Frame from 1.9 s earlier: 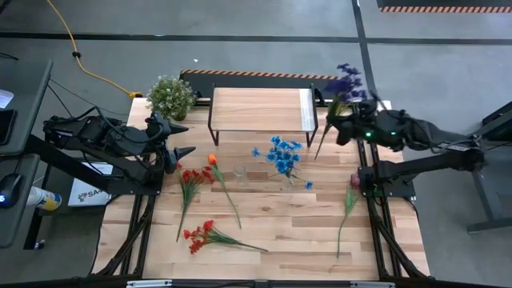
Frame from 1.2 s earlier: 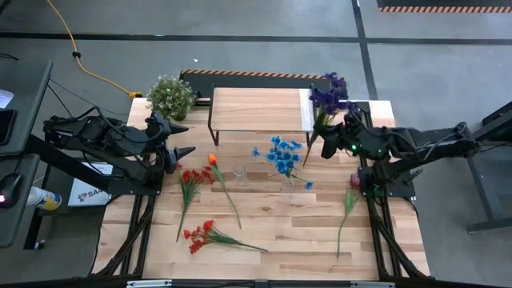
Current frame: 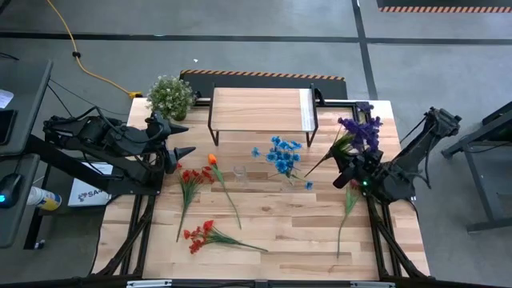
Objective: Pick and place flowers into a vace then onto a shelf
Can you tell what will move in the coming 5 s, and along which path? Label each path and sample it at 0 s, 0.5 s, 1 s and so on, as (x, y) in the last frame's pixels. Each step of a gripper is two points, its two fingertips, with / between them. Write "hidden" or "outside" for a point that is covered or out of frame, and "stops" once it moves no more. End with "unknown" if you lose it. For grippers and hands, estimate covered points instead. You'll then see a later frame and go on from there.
purple flower bunch: (354, 138) (350, 139) (343, 137) (336, 140) (332, 143) (328, 146) (325, 150) (322, 156) (316, 161) (311, 165) (305, 168)
robot's right gripper: (331, 147)/(332, 147) (331, 148)/(332, 148) (321, 144)/(321, 144) (316, 148)/(316, 148) (312, 152)/(313, 152) (311, 154)/(311, 153) (307, 158)/(308, 157) (305, 162)/(308, 158) (302, 169)/(306, 161) (301, 174)/(306, 164) (295, 180)/(298, 169)

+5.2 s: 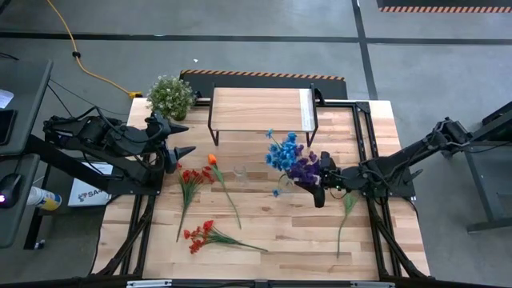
robot's right gripper: (294, 182)/(296, 171) (296, 188)/(297, 177) (311, 189)/(312, 180) (332, 213)/(333, 209) (343, 217)/(346, 215) (348, 222)/(353, 219) (345, 223)/(350, 220) (343, 224)/(349, 221) (340, 226)/(346, 223) (339, 227)/(345, 224) (338, 222)/(343, 220)

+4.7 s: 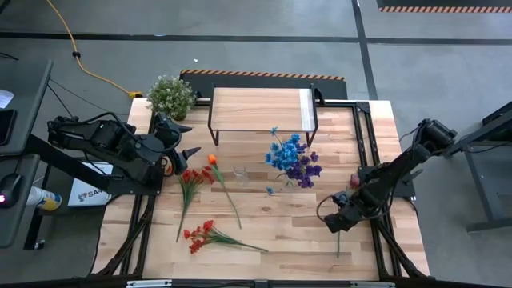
dark pink tulip: (347, 210) (345, 209) (338, 208) (333, 208) (334, 194) (337, 181) (336, 163) (346, 143) (362, 122) (378, 102) (391, 86)
robot's right gripper: (338, 225)/(344, 223) (339, 221)/(342, 220) (339, 220)/(339, 220) (339, 220)/(339, 220) (341, 211)/(341, 211) (342, 197)/(342, 197) (337, 181)/(337, 181) (333, 163)/(333, 163) (335, 152)/(335, 152) (354, 126)/(354, 126) (362, 110)/(362, 110)

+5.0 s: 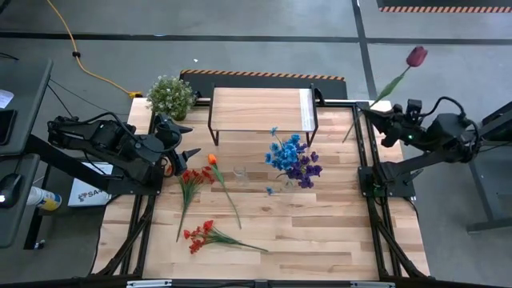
dark pink tulip: (390, 86) (392, 85) (384, 94) (372, 106) (356, 124) (356, 156) (350, 183) (321, 210) (288, 220) (277, 212) (275, 204)
robot's right gripper: (362, 111)/(362, 111) (358, 107)/(358, 107) (349, 115)/(349, 115) (344, 122)/(344, 122) (324, 150)/(324, 150) (324, 174)/(324, 174) (325, 182)/(325, 182) (303, 204)/(303, 204) (282, 207)/(282, 207) (281, 199)/(281, 199) (283, 194)/(283, 194)

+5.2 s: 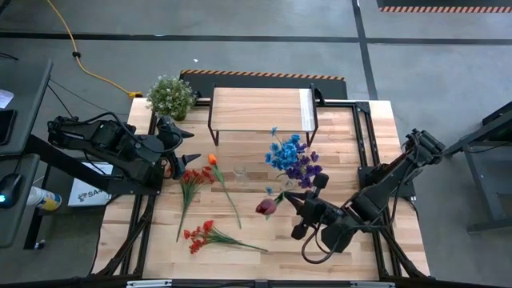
dark pink tulip: (274, 202) (276, 199) (282, 204) (286, 208) (291, 203) (294, 205) (296, 209) (294, 215) (284, 222) (266, 216) (272, 206)
robot's right gripper: (283, 192)/(283, 192) (284, 193)/(284, 193) (286, 202)/(286, 202) (288, 198)/(288, 198) (291, 193)/(291, 193) (288, 189)/(288, 189) (290, 199)/(290, 199) (283, 213)/(283, 213) (277, 219)/(277, 219) (272, 202)/(272, 202) (281, 192)/(281, 192)

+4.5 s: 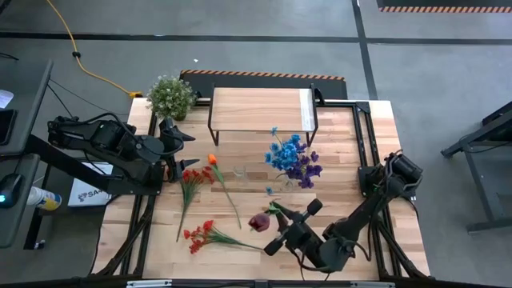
dark pink tulip: (266, 216) (272, 206) (277, 195) (280, 186) (281, 183) (282, 180) (281, 178) (282, 175) (287, 174) stops
robot's right gripper: (272, 202)/(272, 202) (281, 192)/(281, 192) (284, 181)/(284, 181) (284, 178)/(284, 178) (284, 176)/(284, 176) (284, 173)/(284, 173) (286, 171)/(286, 171) (287, 168)/(287, 168) (287, 169)/(287, 169) stops

